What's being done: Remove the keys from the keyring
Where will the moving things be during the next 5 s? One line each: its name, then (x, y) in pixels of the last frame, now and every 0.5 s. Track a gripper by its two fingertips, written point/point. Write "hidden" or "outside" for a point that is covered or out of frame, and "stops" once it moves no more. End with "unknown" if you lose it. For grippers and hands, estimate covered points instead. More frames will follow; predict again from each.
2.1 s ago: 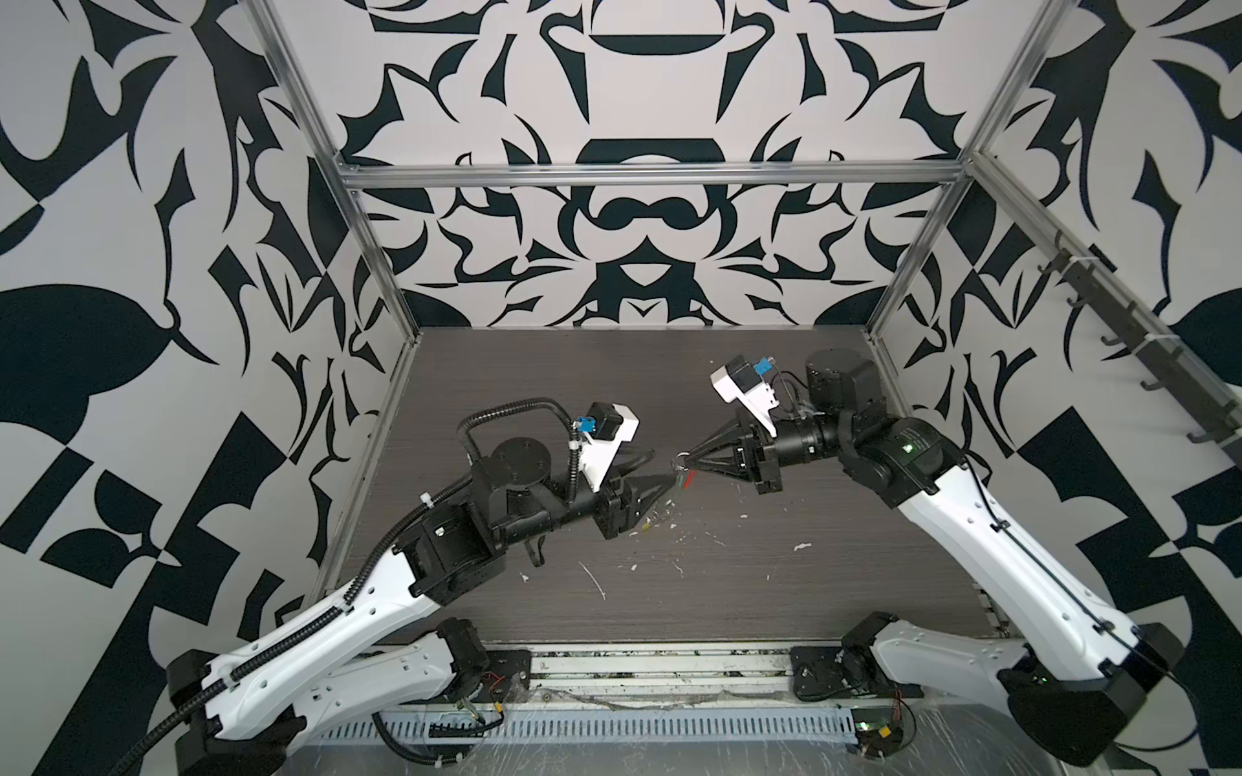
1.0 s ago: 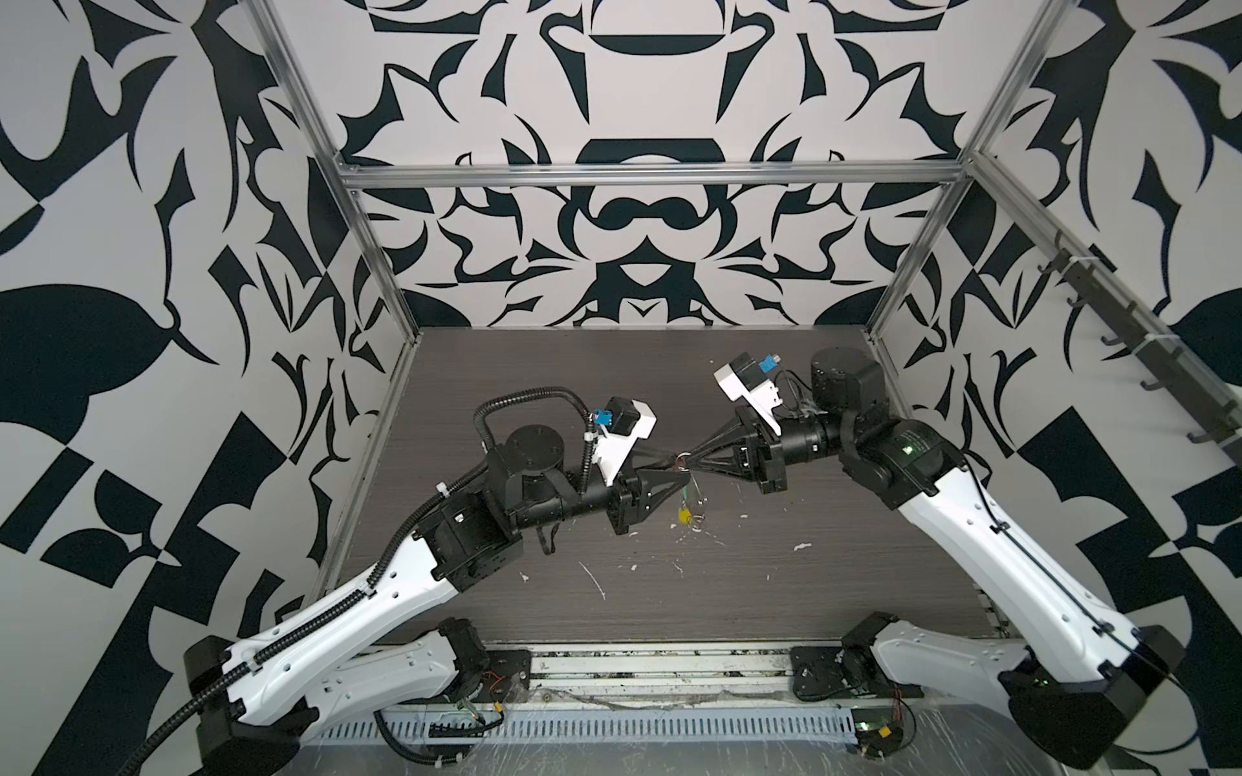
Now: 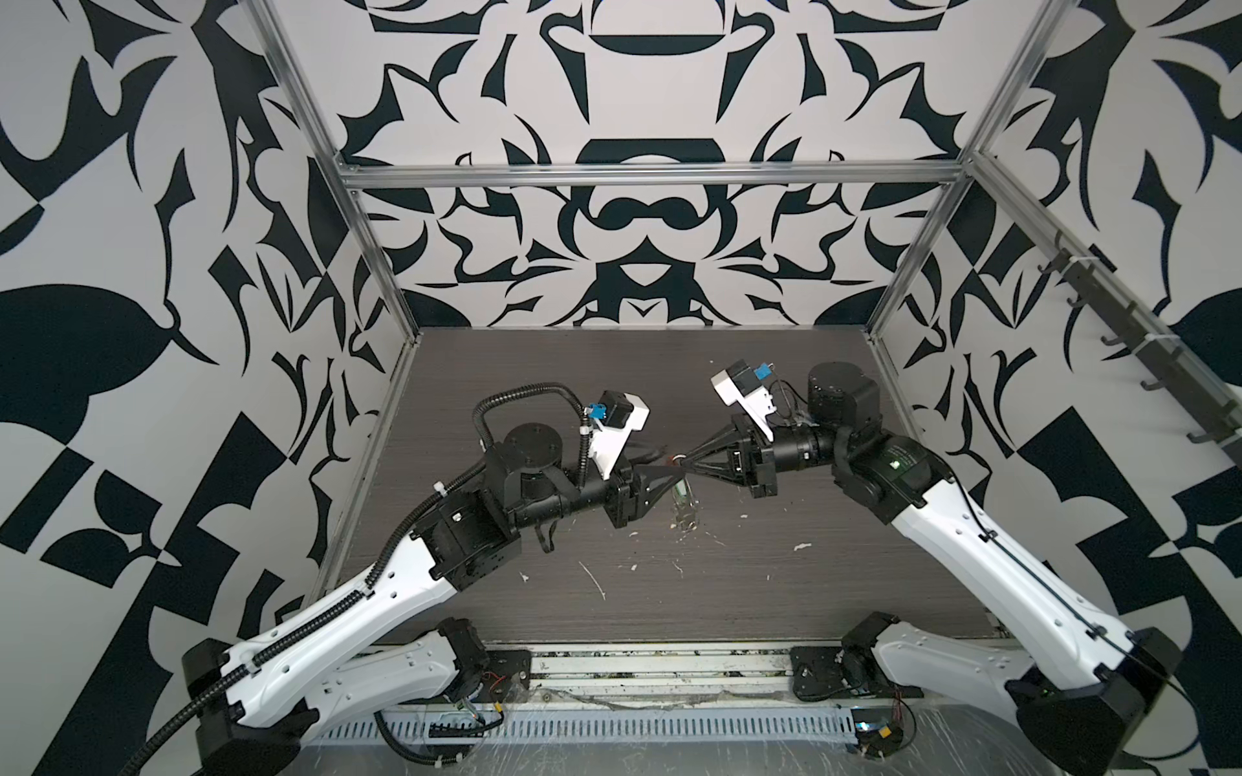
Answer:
large metal keyring with red grip: (681, 489) (667, 473) (665, 471) (666, 468) (651, 457) (644, 442) (646, 445) (646, 446) (639, 438) (615, 450) (646, 478)
key with yellow tag: (683, 520) (660, 509) (664, 516) (672, 507) (666, 502) (660, 512) (670, 501) (656, 502) (670, 479) (671, 471) (669, 484)
left gripper: (681, 466)/(685, 471) (657, 441)/(681, 464) (661, 443)/(679, 458) (663, 443)/(667, 447) (644, 427)/(648, 431) (635, 411)/(639, 415) (636, 414)/(640, 418) (637, 415)/(640, 419) (627, 409)/(631, 413) (588, 427)/(615, 438) (596, 449)/(625, 462)
right gripper: (681, 460)/(685, 468) (675, 435)/(677, 440) (667, 434)/(669, 440) (673, 431)/(672, 438) (698, 436)/(686, 452) (683, 462)/(673, 481) (672, 470)/(666, 484) (664, 475)/(664, 481) (668, 471)/(668, 477) (668, 454)/(668, 460) (663, 462)/(663, 468)

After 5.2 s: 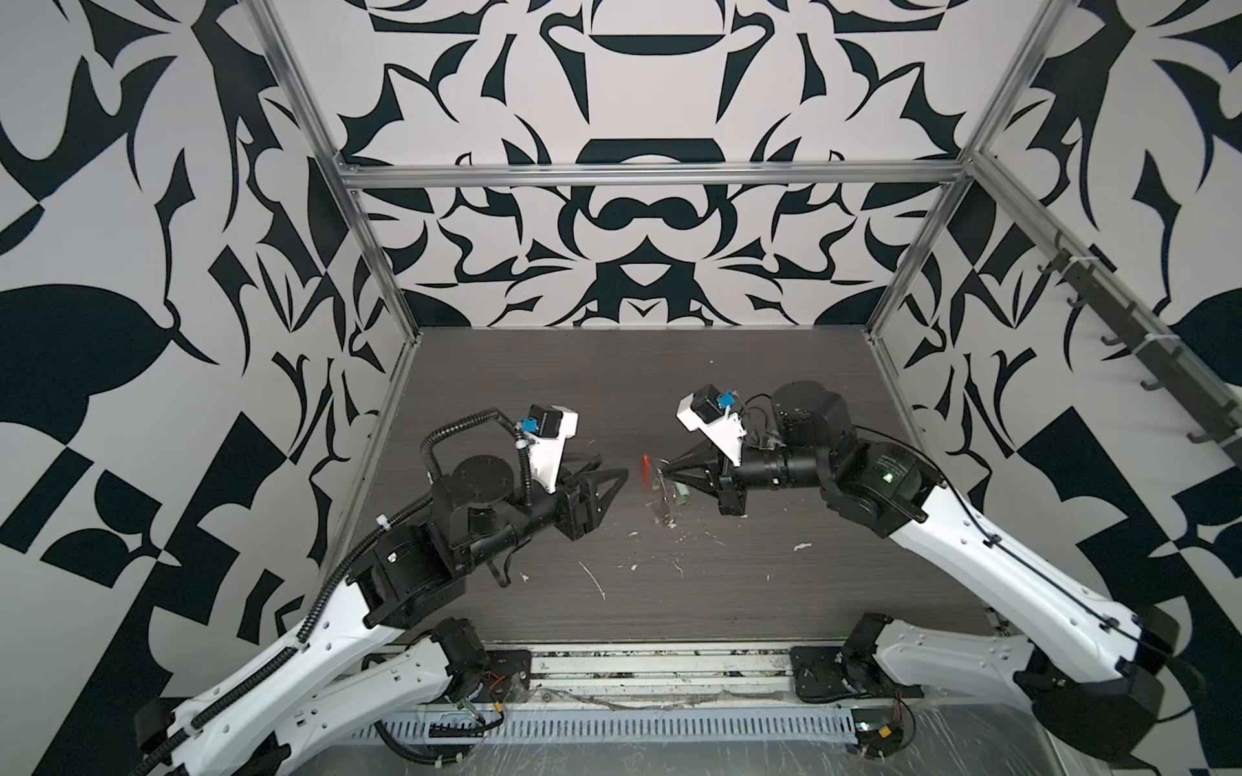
large metal keyring with red grip: (658, 489) (660, 497) (658, 515) (664, 521) (656, 514) (652, 501) (640, 477) (643, 468) (650, 469) (650, 482) (666, 512)
key with yellow tag: (668, 489) (671, 493) (674, 505) (671, 512) (668, 511) (661, 495) (646, 467) (649, 459) (650, 462) (656, 471) (674, 502)
left gripper: (600, 458)/(629, 471) (627, 458)/(652, 483) (638, 466)/(653, 483) (650, 473)/(659, 485) (661, 481)/(664, 487) (658, 469)/(660, 473) (644, 442)/(646, 447) (644, 431)/(646, 436) (644, 431)/(646, 436) (641, 434)/(650, 442) (658, 453)/(663, 468)
right gripper: (662, 466)/(662, 471) (660, 471)/(660, 477) (667, 484)/(668, 490) (668, 493)/(670, 499) (668, 493)/(670, 499) (676, 476)/(674, 489) (682, 441)/(671, 463) (671, 419)/(661, 436) (651, 428)/(651, 436) (656, 441)/(656, 447) (669, 469)/(669, 475)

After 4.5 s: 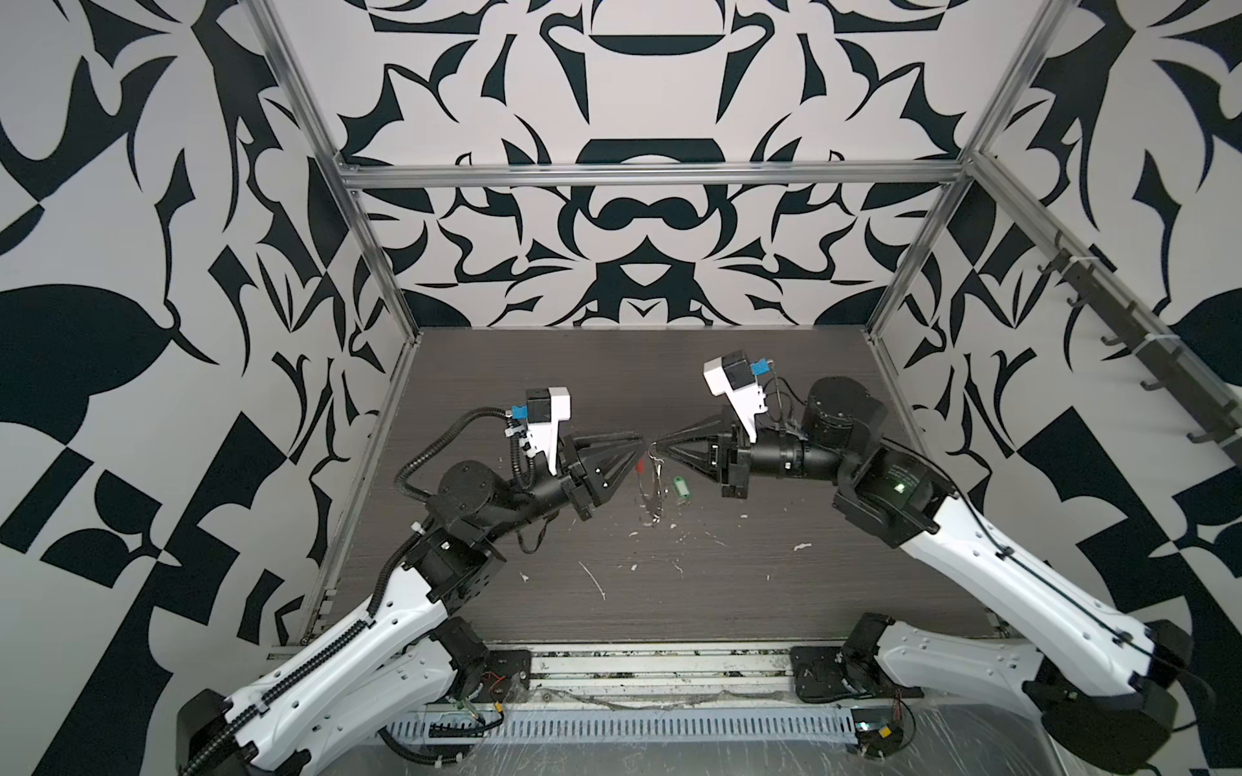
large metal keyring with red grip: (650, 483) (668, 514) (670, 519) (672, 517) (675, 509) (672, 513) (666, 511) (659, 501) (653, 483) (650, 468) (652, 465)
key with yellow tag: (656, 471) (675, 504) (679, 507) (680, 507) (681, 505) (676, 504) (672, 502) (666, 491) (656, 470) (652, 456) (654, 452)
left gripper: (640, 435)/(650, 442) (660, 454)/(664, 469) (668, 473)/(671, 481) (670, 479)/(671, 485) (670, 483)/(671, 488) (670, 483)/(671, 489) (668, 482)/(670, 488) (661, 473)/(663, 478) (648, 452)/(650, 456) (643, 437)/(645, 442) (645, 433)/(647, 438)
right gripper: (656, 442)/(656, 448) (670, 471)/(670, 477) (672, 479)/(673, 484) (672, 478)/(673, 484) (673, 477)/(673, 483) (668, 477)/(670, 483) (666, 475)/(668, 481) (673, 469)/(672, 481) (689, 451)/(680, 472) (682, 425)/(672, 444) (661, 419)/(656, 434)

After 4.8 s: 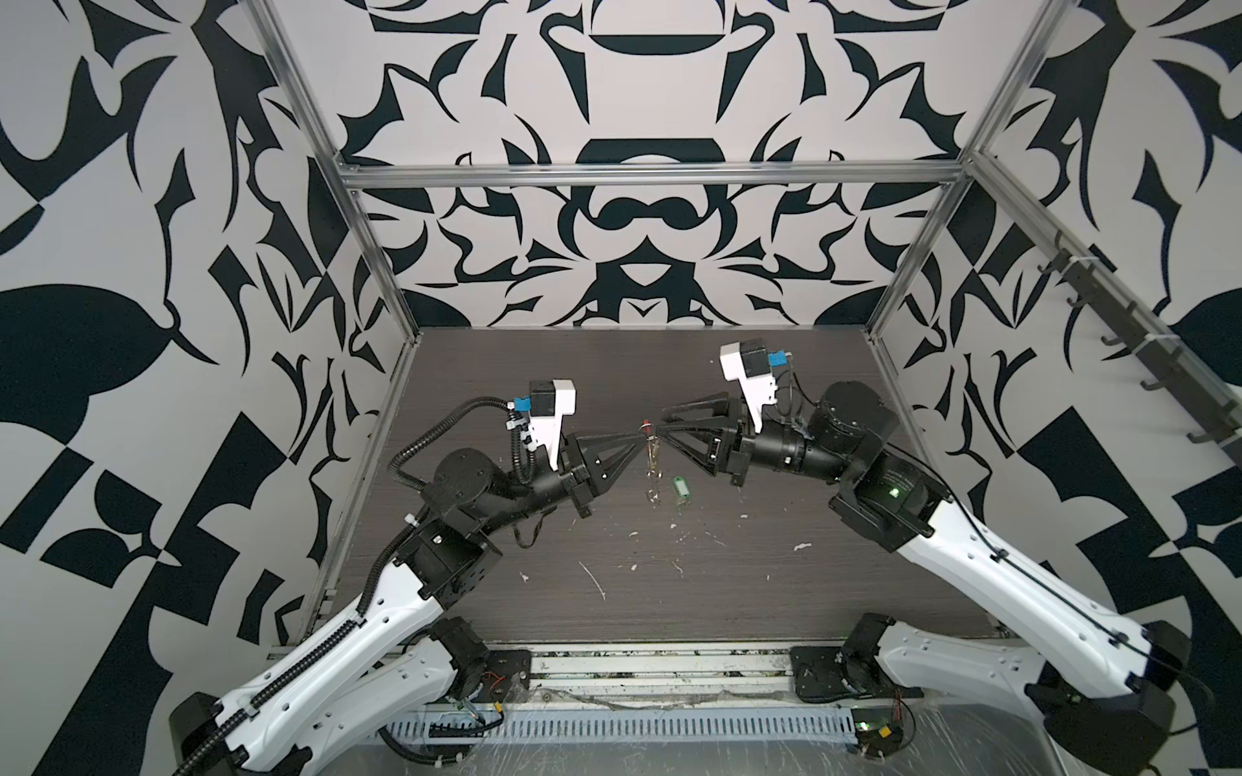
large metal keyring with red grip: (652, 464) (652, 466) (654, 470) (678, 490) (674, 501) (664, 502) (652, 483) (650, 471) stops
key with yellow tag: (654, 450) (655, 455) (657, 459) (681, 477) (683, 494) (682, 494) (663, 478) (654, 464) stops
left gripper: (644, 433)/(646, 438) (646, 434)/(647, 438) (645, 436)/(651, 444) (646, 445)/(655, 461) (665, 465)/(668, 474) (668, 466)/(670, 471) (654, 452)/(656, 456) (647, 438)/(649, 443) stops
right gripper: (664, 415)/(658, 433) (656, 424)/(654, 435) (651, 432)/(652, 439) (674, 449)/(674, 456) (674, 467)/(674, 475) (674, 468)/(675, 477) (697, 454)/(691, 472) (700, 438)/(689, 460) (687, 429)/(674, 451) (678, 437)/(666, 462) (670, 445)/(657, 467)

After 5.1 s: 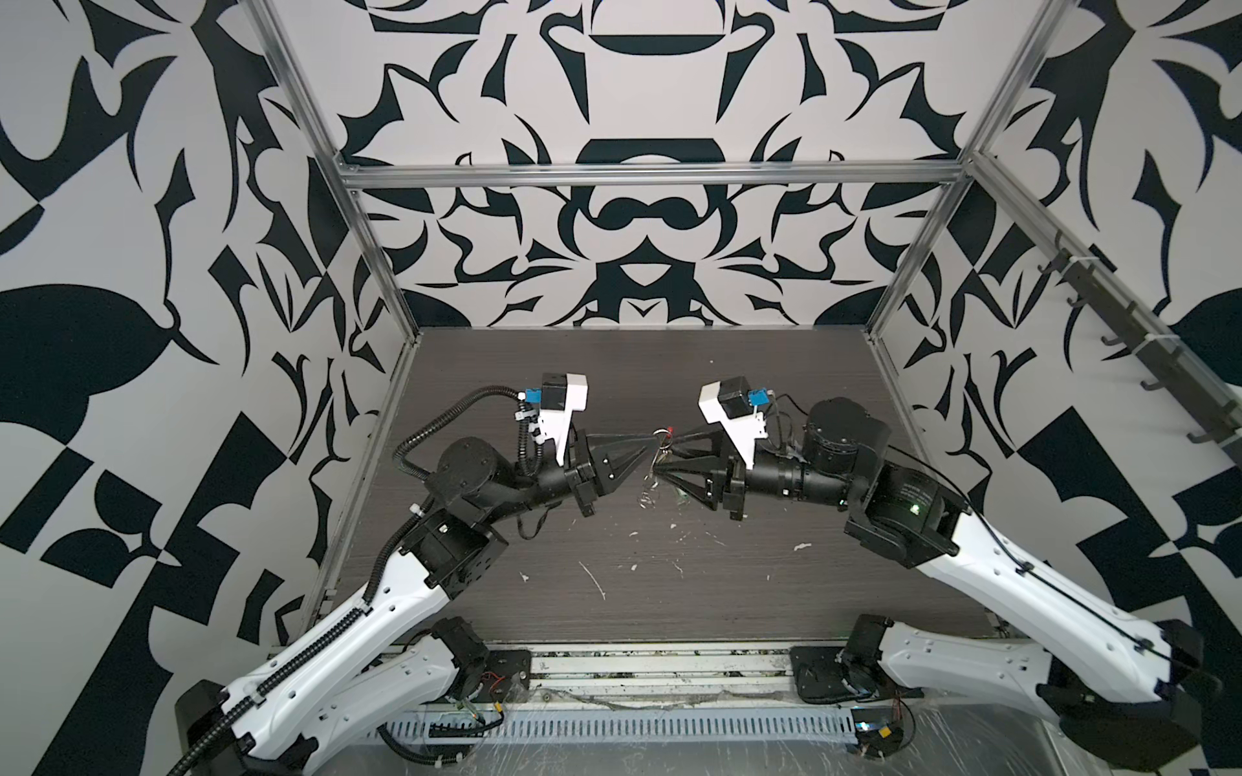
large metal keyring with red grip: (656, 466) (650, 473) (657, 475) (655, 482) (648, 487) (645, 493) (639, 495) (640, 498) (647, 497) (660, 501) (674, 505)
key with yellow tag: (660, 462) (654, 465) (656, 472) (663, 482) (666, 486) (658, 494) (657, 493) (668, 489) (675, 478) (679, 469) (683, 461)
left gripper: (656, 436)/(658, 440) (654, 440)/(656, 444) (649, 444)/(651, 449) (649, 451)/(651, 457) (649, 458)/(651, 462) (645, 458)/(647, 462) (637, 461)/(639, 465) (640, 466)/(641, 471) (646, 466)/(648, 469) (658, 468)/(660, 472) (670, 470)/(672, 476)
right gripper: (668, 446)/(654, 468) (658, 457)/(656, 464) (660, 464)/(659, 469) (665, 475)/(665, 481) (668, 478)/(668, 484) (659, 485)/(659, 491) (657, 483)/(657, 489) (665, 480)/(665, 485) (675, 468)/(675, 474) (680, 465)/(680, 470) (685, 460)/(685, 467)

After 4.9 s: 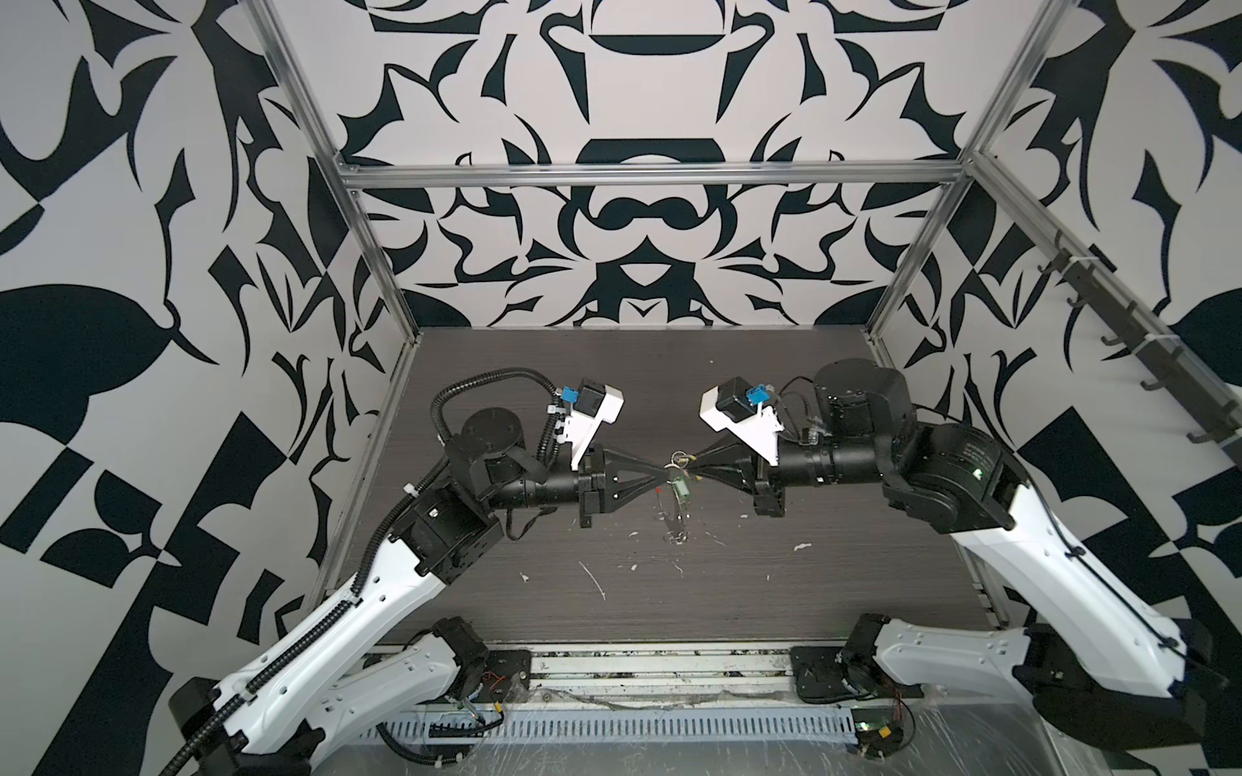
large metal keyring with red grip: (673, 504) (676, 507) (675, 513) (668, 503) (664, 499) (653, 487) (641, 488) stops
key with yellow tag: (683, 462) (685, 458) (678, 450) (664, 439) (653, 469) (646, 487) (637, 485) stops
left gripper: (670, 469)/(671, 475) (675, 472)/(677, 478) (675, 474)/(677, 480) (668, 469)/(670, 475) (660, 466)/(662, 472) (646, 461)/(648, 467) (631, 460)/(633, 466) (626, 461)/(628, 467) stops
right gripper: (685, 462)/(685, 468) (684, 452)/(682, 465) (674, 445)/(673, 462) (660, 447)/(661, 458) (635, 421)/(628, 440) (633, 393)/(618, 417) (661, 418)/(647, 446) (650, 439)/(638, 462) (635, 451)/(633, 462) stops

